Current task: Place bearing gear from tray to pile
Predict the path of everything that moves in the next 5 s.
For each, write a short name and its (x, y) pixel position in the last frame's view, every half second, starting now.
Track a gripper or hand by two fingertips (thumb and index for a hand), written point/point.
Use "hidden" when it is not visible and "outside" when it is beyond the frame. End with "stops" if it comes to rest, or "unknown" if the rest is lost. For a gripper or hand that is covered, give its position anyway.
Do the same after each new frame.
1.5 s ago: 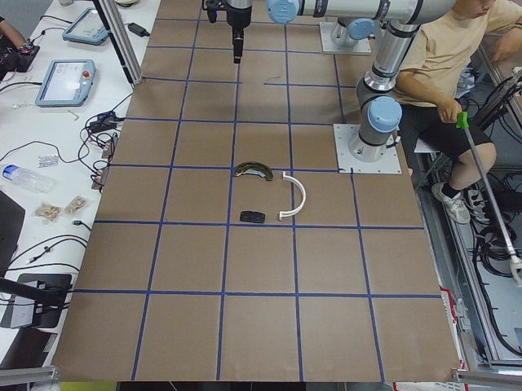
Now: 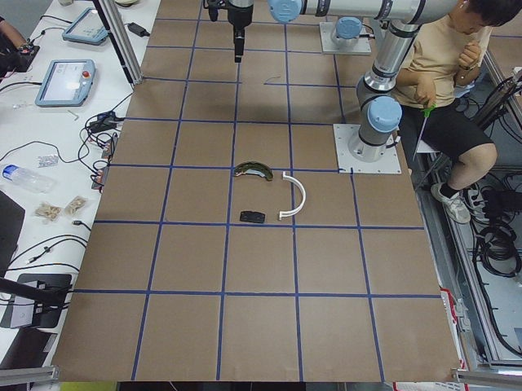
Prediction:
hand on the left: (433, 101)/(429, 108) (434, 101)/(430, 107) (434, 100)/(430, 107) (435, 100)/(431, 107) (436, 99)/(431, 106) (447, 95)/(444, 102) (459, 90)/(458, 97) (468, 86)/(468, 94) (466, 89)/(466, 98) (465, 91)/(464, 100) (464, 94)/(463, 103)
hand on the right: (469, 46)/(475, 42) (470, 45)/(477, 40) (472, 44)/(479, 39) (473, 47)/(480, 44) (471, 62)/(478, 62) (470, 69)/(472, 70) (468, 75)/(466, 78) (467, 81)/(461, 85) (466, 84)/(460, 88) (466, 87)/(459, 90) (467, 91)/(460, 94)

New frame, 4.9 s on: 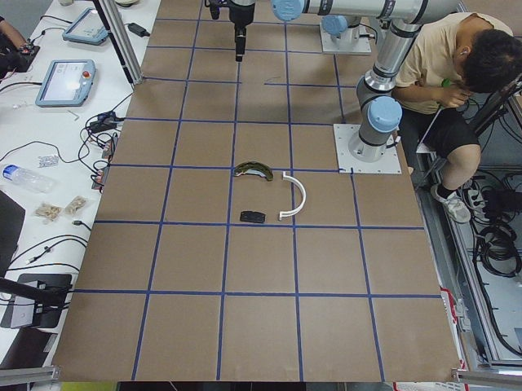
small black bearing gear: hidden hidden hidden (250, 74) (252, 84) (254, 93) (254, 93) (255, 94) (256, 95) (253, 96) (244, 96)
hand on the left: (465, 92)/(464, 101) (462, 102)/(461, 111) (460, 111)/(459, 120) (457, 119)/(457, 128) (457, 124)/(457, 132) (457, 128)/(458, 136) (458, 130)/(460, 139) (459, 130)/(461, 140) (461, 130)/(462, 140) stops
hand on the right: (467, 88)/(460, 91) (469, 99)/(462, 104) (471, 110)/(464, 118) (473, 119)/(466, 128) (476, 124)/(468, 133) (478, 128)/(470, 138) (479, 131)/(471, 140) (481, 132)/(473, 141) (484, 133)/(475, 142) stops
robot's left gripper: (239, 62)/(238, 45) (239, 62)/(238, 45) (239, 62)/(238, 45) (239, 62)/(238, 46) (239, 66)/(238, 49) (246, 89)/(245, 73) (252, 97)/(250, 83) (253, 97)/(252, 84) (256, 100)/(256, 87) (256, 97)/(256, 92) (247, 94)/(247, 90)
robot's right gripper: outside (231, 11)/(231, 9) (243, 48)/(243, 45) (253, 82)/(253, 79) (252, 87)/(252, 81) (239, 49)/(236, 38) (236, 7)/outside outside outside outside outside

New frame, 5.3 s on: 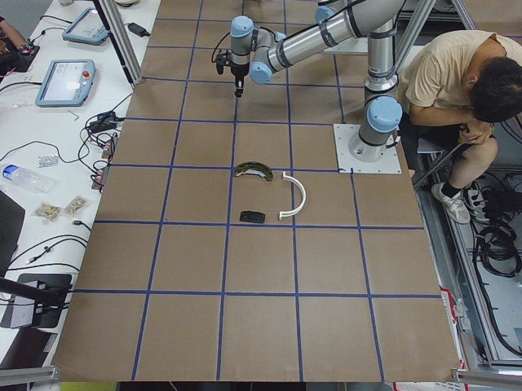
small black bearing gear: (238, 95) (239, 131) (240, 166) (243, 179) (245, 186) stops
robot's left gripper: (239, 98)/(238, 94) (238, 123)/(238, 119) (244, 165)/(244, 160) (246, 184)/(246, 179) (245, 191)/(247, 173) (242, 173)/(244, 154) (238, 124)/(238, 106) (242, 73)/(244, 57) (249, 68)/(250, 53) (249, 69)/(249, 54) (247, 73)/(248, 59)
robot's right gripper: outside outside outside outside outside (240, 2)/(238, 1) (237, 27)/(236, 25) (249, 61)/(248, 58) (259, 84)/(259, 81) (251, 79)/(251, 71) (239, 31)/(239, 19)

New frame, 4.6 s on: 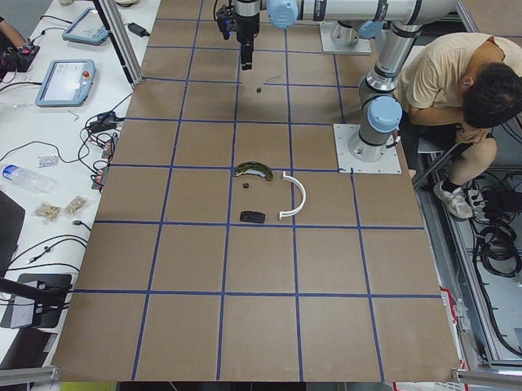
small black bearing gear: (259, 90) (259, 90) (259, 90) (259, 90) (259, 89) (259, 89) (258, 88) (257, 86) (254, 112) (250, 152) (246, 192)
robot's left gripper: (249, 70)/(249, 55) (247, 77)/(247, 63) (251, 88)/(251, 75) (255, 93)/(256, 81) (261, 97)/(261, 84) (261, 95)/(261, 89) (258, 89)/(258, 86) (256, 86)/(256, 82) (254, 109)/(253, 105) (252, 170)/(253, 165) (249, 194)/(250, 189)
robot's right gripper: (245, 71)/(247, 62) (240, 22)/(241, 11) (250, 8)/outside outside outside outside outside stops

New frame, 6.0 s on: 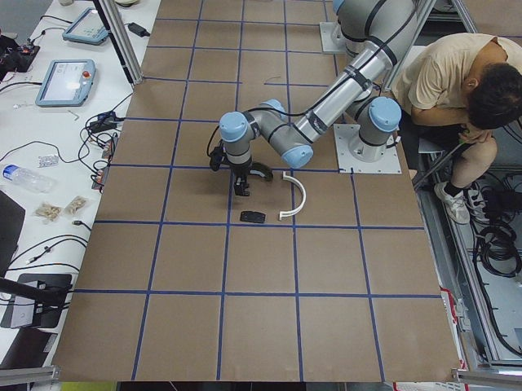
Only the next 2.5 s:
robot's left gripper: (244, 195)/(247, 177) (245, 145)/(248, 125) (252, 85)/(253, 68) (246, 70)/(247, 55) (250, 67)/(250, 51) (251, 67)/(250, 50)

